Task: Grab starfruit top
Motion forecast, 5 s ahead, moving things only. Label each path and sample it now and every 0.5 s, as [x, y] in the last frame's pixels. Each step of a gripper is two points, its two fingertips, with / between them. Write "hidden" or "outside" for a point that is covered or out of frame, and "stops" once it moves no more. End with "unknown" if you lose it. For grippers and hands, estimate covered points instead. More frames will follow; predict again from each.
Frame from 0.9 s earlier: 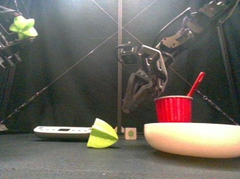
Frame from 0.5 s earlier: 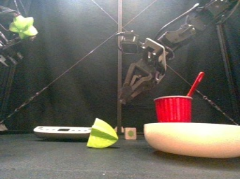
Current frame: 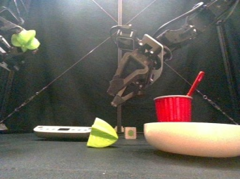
green pointed starfruit top: [101, 134] [101, 134] [101, 134] [101, 134] [95, 131] [102, 115] [106, 125] [111, 134] [109, 135] [108, 133] [111, 119]
green star-shaped starfruit half: [25, 40] [28, 49] [30, 50] [32, 52] [32, 56] [33, 59] stops
left gripper: [24, 30]/[33, 50] [27, 39]/[34, 58] [30, 41]/[36, 59] [32, 43]/[37, 61] [33, 48]/[33, 65] [34, 50]/[33, 67] stops
right gripper: [110, 94]/[114, 105] [106, 125]/[110, 126] [102, 146]/[106, 140] [97, 147]/[103, 141] [97, 146]/[101, 141] [106, 130]/[108, 128] [106, 134]/[109, 131] [106, 138]/[110, 135] [106, 140]/[110, 136] [108, 141]/[110, 137] [110, 126]/[113, 124]

